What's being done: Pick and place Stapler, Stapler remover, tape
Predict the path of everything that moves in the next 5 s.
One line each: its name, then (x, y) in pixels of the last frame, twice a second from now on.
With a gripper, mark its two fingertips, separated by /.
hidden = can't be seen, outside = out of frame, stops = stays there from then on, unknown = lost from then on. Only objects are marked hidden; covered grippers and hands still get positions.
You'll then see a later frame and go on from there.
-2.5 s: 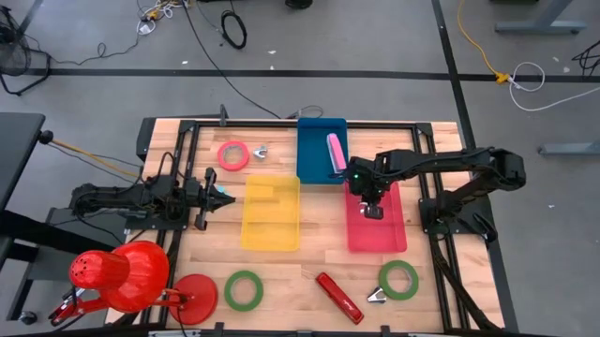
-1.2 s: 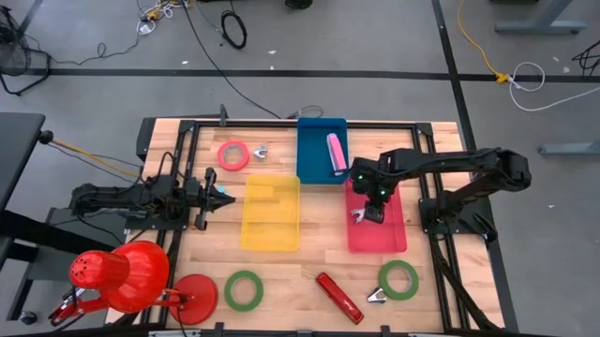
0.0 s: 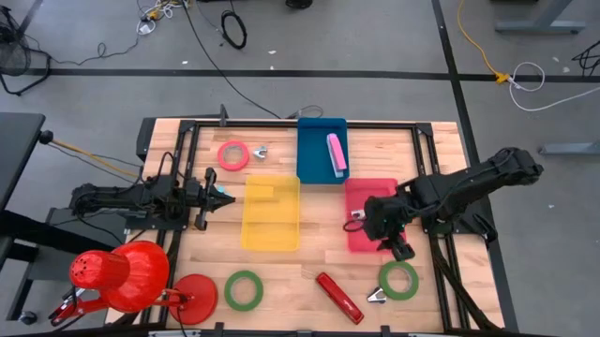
robot's right gripper: (377, 251)/(373, 242) (380, 278)/(374, 269) (381, 298)/(374, 290) (378, 292)/(372, 284) (383, 288)/(377, 280) (383, 292)/(377, 284) (375, 301)/(368, 293) (377, 291)/(371, 284) stops

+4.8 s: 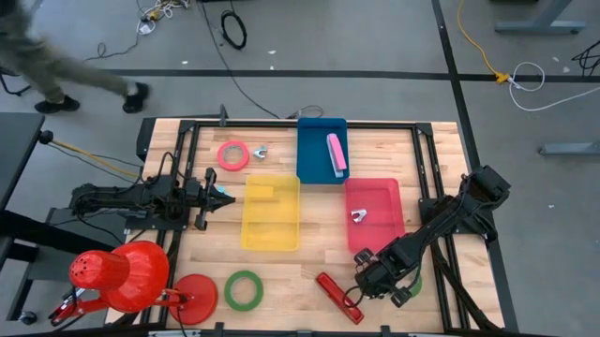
black staple remover: (376, 293) (369, 282) (358, 251) (364, 232) (367, 233) (375, 235) (380, 236) stops
robot's right gripper: (376, 289)/(374, 286) (371, 280)/(369, 277) (360, 243)/(359, 240) (368, 226)/(367, 223) (370, 227)/(368, 221) (372, 233)/(369, 224) (370, 250)/(365, 240) (383, 273)/(375, 263) (397, 291)/(385, 283) (408, 297)/(390, 294) (401, 284)/(385, 284)

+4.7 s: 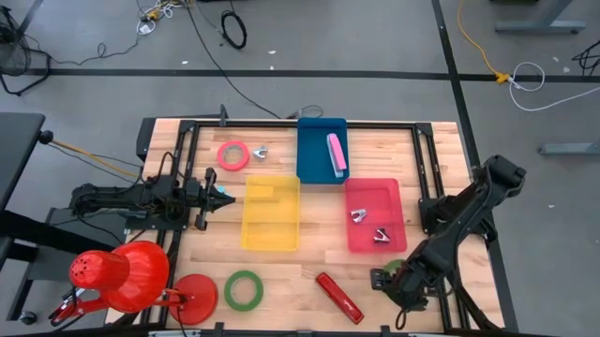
green tape roll: (401, 279) (401, 279) (401, 279) (402, 279) (402, 280) (405, 283) (404, 293) (397, 311) (373, 312) (327, 251) (309, 196)
robot's right gripper: (402, 293)/(385, 291) (399, 278)/(383, 277) (398, 276)/(382, 274) (394, 274)/(381, 272) (392, 274)/(384, 273) (394, 277)/(388, 276) (391, 287)/(386, 285) (384, 305)/(379, 302) (360, 301)/(355, 296) (320, 237)/(317, 230) (307, 181)/(306, 175)

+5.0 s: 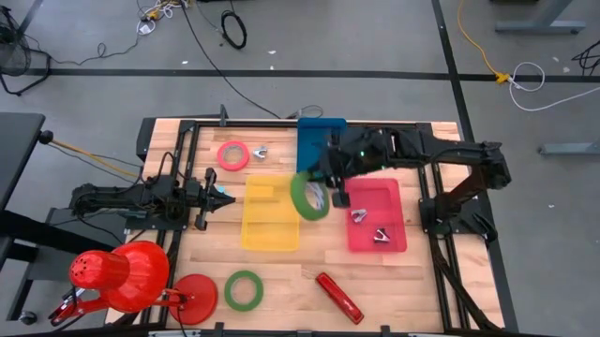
green tape roll: (309, 196) (305, 182) (301, 168) (299, 164) (298, 164) (297, 162) (296, 161) (296, 160) stops
robot's left gripper: (235, 200)/(235, 201) (235, 200)/(235, 201) (235, 199)/(235, 201) (225, 189)/(225, 190) (218, 176)/(218, 178) (226, 170)/(226, 171) (243, 158)/(243, 167) (260, 153)/(258, 173) (283, 159)/(277, 181) (297, 158)/(291, 182) (297, 161)/(293, 176)
robot's right gripper: (307, 181)/(306, 175) (303, 153)/(303, 147) (301, 151)/(302, 145) (300, 150)/(301, 145) (299, 149)/(300, 143) (298, 147)/(299, 141) (297, 146)/(297, 140) (297, 144)/(298, 138) stops

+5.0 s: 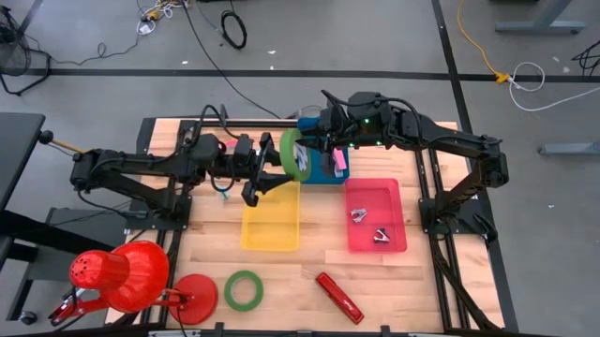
green tape roll: (295, 155) (295, 155) (295, 156) (295, 157) (295, 171) (287, 189) (279, 199) (276, 204) (275, 205) (282, 216) (283, 221)
robot's left gripper: (297, 161)/(293, 176) (296, 166)/(294, 173) (296, 167)/(294, 173) (296, 165)/(294, 172) (296, 184)/(294, 190) (289, 201)/(287, 206) (279, 210)/(278, 215) (277, 216)/(277, 221) (276, 216)/(276, 222) (277, 208)/(277, 220) (290, 200)/(289, 213)
robot's right gripper: (297, 141)/(298, 135) (297, 140)/(298, 135) (296, 143)/(298, 134) (302, 143)/(304, 127) (320, 127)/(323, 112) (321, 130)/(324, 115) (321, 131)/(324, 116) (322, 132)/(325, 117) (322, 132)/(326, 117) (322, 133)/(326, 118) (323, 144)/(325, 128)

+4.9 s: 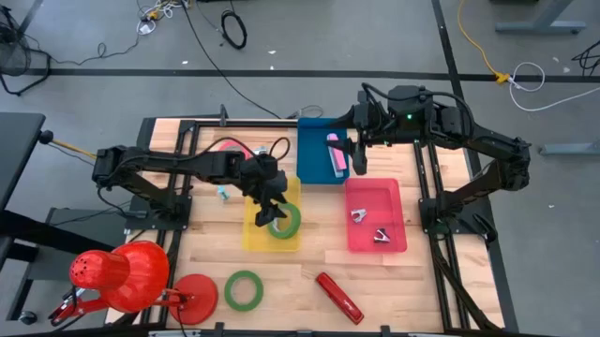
green tape roll: (283, 221) (283, 221) (283, 221) (283, 221) (283, 221) (284, 225) (273, 211) (265, 201) stops
robot's left gripper: (287, 204)/(286, 217) (286, 198)/(286, 212) (286, 201)/(285, 215) (288, 201)/(286, 214) (288, 203)/(287, 213) (288, 207)/(287, 213) (275, 198)/(275, 204) (264, 181)/(265, 187) (264, 178)/(265, 186) (272, 169)/(273, 180) (286, 158)/(288, 169)
robot's right gripper: (323, 142)/(325, 126) (325, 146)/(326, 131) (326, 148)/(327, 132) (326, 149)/(328, 133) (326, 149)/(328, 133) (326, 149)/(328, 133) (326, 149)/(328, 133) (326, 149)/(328, 133) (326, 149)/(328, 133) (326, 149)/(328, 133) (330, 155)/(331, 139)

